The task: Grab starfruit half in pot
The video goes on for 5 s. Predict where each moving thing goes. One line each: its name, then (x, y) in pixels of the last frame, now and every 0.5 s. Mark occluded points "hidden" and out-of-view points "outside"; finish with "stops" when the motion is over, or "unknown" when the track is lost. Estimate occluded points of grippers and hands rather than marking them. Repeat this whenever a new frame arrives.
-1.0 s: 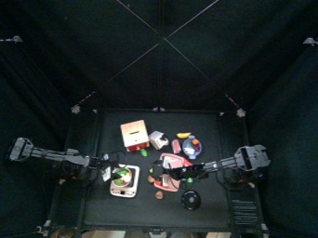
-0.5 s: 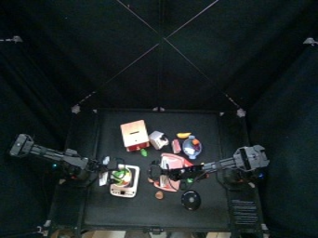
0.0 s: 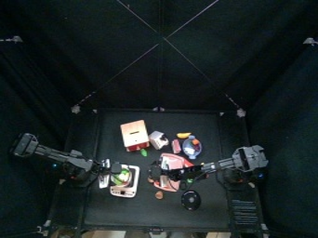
green starfruit half: (121, 173) (121, 173) (120, 172) (117, 173) (118, 174) (118, 175) (118, 174) (117, 175) hidden hidden (112, 179)

